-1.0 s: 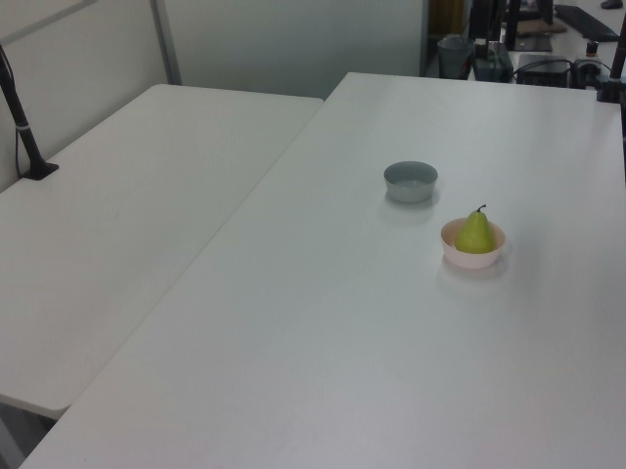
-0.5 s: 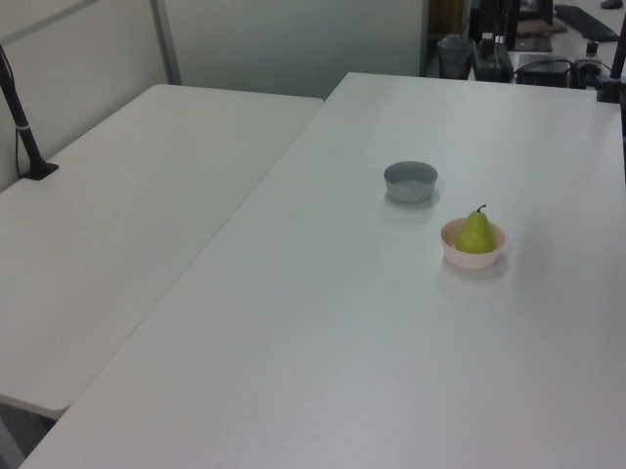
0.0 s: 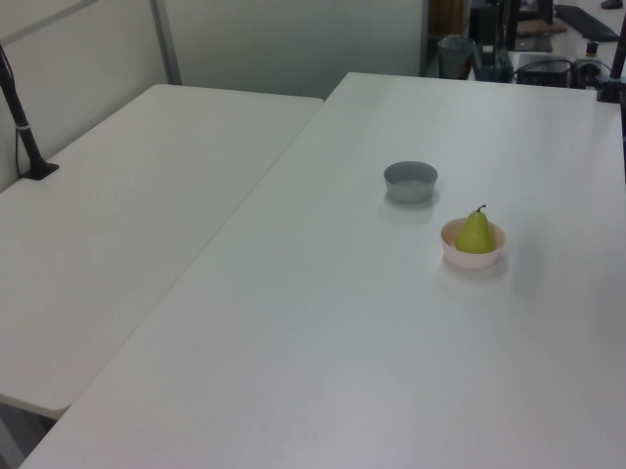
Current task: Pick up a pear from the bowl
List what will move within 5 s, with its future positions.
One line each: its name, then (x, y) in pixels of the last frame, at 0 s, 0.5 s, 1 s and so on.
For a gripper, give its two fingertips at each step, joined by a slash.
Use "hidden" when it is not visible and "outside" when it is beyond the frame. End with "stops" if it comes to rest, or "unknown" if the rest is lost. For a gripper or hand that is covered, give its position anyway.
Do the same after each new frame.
green pear: (475, 234) (475, 234) (475, 234) (475, 234) (475, 234) (475, 234) (474, 232) (475, 214) (477, 174) (488, 149) (491, 161)
gripper: (497, 49)/(489, 66) (484, 111)/(483, 132) (478, 176)/(483, 201) (474, 204)/(480, 229) (473, 217)/(479, 241) (475, 223)/(482, 246) (475, 223)/(481, 245) (477, 205)/(484, 226) (478, 162)/(484, 182) (495, 132)/(496, 148) (494, 153)/(494, 169)

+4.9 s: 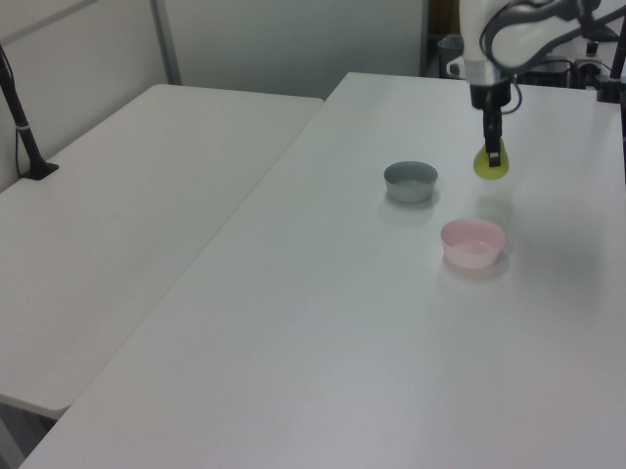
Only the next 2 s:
green pear: (491, 159) (488, 177) stops
gripper: (495, 149)/(495, 165) (491, 166)/(491, 183) (487, 140)/(485, 162) (467, 81)/(459, 101) (463, 61)/(450, 82)

